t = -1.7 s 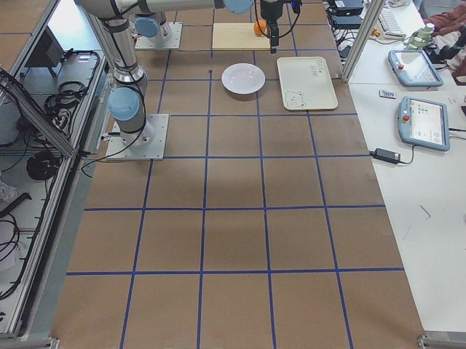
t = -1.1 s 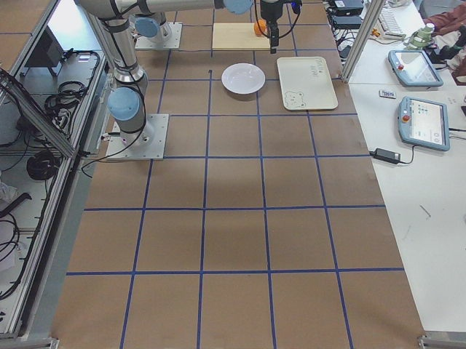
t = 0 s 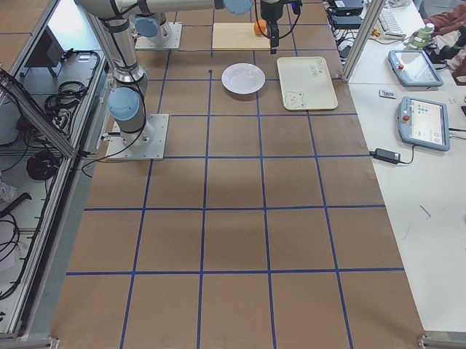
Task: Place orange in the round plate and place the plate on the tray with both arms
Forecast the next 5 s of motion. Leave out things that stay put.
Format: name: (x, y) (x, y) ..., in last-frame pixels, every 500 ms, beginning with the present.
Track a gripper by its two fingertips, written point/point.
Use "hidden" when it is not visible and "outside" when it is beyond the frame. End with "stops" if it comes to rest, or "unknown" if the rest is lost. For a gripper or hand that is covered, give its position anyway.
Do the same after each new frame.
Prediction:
orange: (260, 28) (260, 28) (260, 28) (260, 28) (260, 28) (260, 28) (260, 28) (260, 28) (259, 29) (257, 34) (255, 38)
robot's left gripper: outside outside outside outside outside outside/(258, 2) (261, 12)/(263, 21) (261, 22)/(261, 31) (259, 25)/(260, 33) (260, 24)/(261, 31) (256, 35)/(258, 43)

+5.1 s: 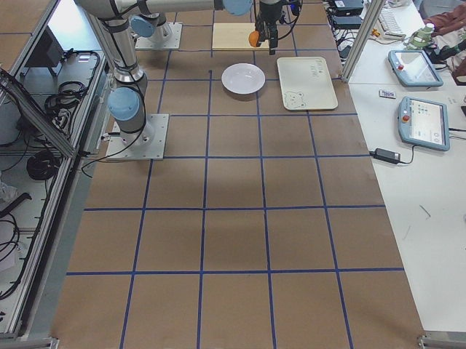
orange: (255, 39) (246, 58) (240, 71) hidden hidden hidden hidden hidden hidden hidden hidden
robot's left gripper: (254, 37)/(257, 45) (242, 61)/(246, 70) (239, 70)/(244, 78) (248, 53)/(256, 62) (255, 17)/(261, 26) (254, 2)/(256, 11) outside/(252, 2) outside stops
robot's right gripper: (269, 40)/(273, 54) (269, 40)/(273, 54) (269, 40)/(272, 54) (272, 38)/(274, 55) (273, 58)/(272, 77) (259, 67)/(257, 85) (257, 76)/(254, 94) (248, 81)/(244, 98) (242, 79)/(240, 95) (240, 79)/(238, 95) (240, 87)/(239, 94)

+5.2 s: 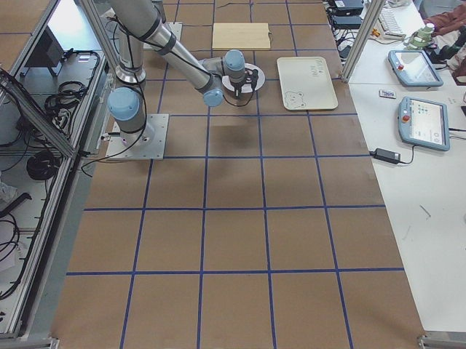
white round plate: (243, 79) (249, 74) (261, 70) (284, 67) (299, 73) (307, 77) stops
robot's right gripper: (240, 89)/(240, 93) (245, 88)/(245, 89) (257, 81)/(257, 82) (288, 76)/(288, 77) (305, 83)/(304, 84) (306, 82)/(304, 88) (312, 84)/(310, 99) (305, 60)/(307, 75) (272, 33)/(274, 48) (269, 40)/(271, 54) (270, 39)/(273, 53)

